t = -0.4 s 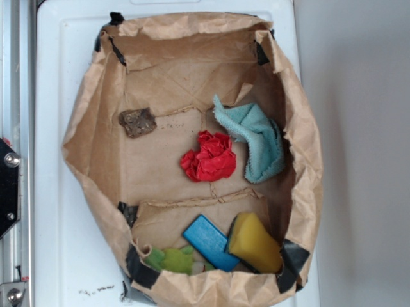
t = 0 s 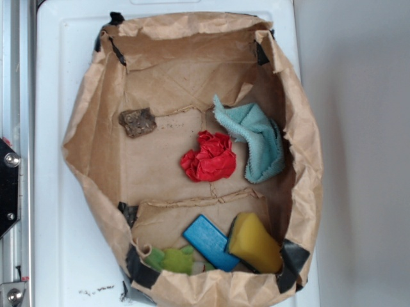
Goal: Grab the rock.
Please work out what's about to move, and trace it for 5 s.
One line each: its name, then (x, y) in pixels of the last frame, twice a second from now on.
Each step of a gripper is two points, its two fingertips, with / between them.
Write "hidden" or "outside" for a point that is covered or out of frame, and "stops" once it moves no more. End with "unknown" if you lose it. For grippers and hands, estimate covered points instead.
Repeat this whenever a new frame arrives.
robot's right gripper: outside (33, 142)/(31, 238) (114, 110)/(106, 193) (159, 105)/(143, 181) (177, 103)/(168, 173) (179, 104)/(173, 172) (180, 104)/(173, 172) (184, 108)/(175, 167) (188, 104)/(179, 161) (177, 101)/(168, 157) (160, 84)/(150, 141)

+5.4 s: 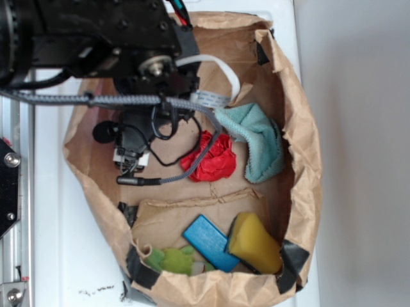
brown rock: hidden hidden hidden hidden hidden (137, 122) (137, 120) (138, 117) (142, 112) (145, 123) (150, 150)
robot's right gripper: (161, 84)/(150, 141) (165, 80)/(156, 133) (169, 73)/(160, 126) (164, 73)/(154, 125) (158, 83)/(155, 134) (163, 92)/(164, 142) (164, 102)/(166, 139) (164, 100)/(166, 135) (166, 89)/(170, 126) (164, 123)/(170, 168) (172, 142)/(180, 191)

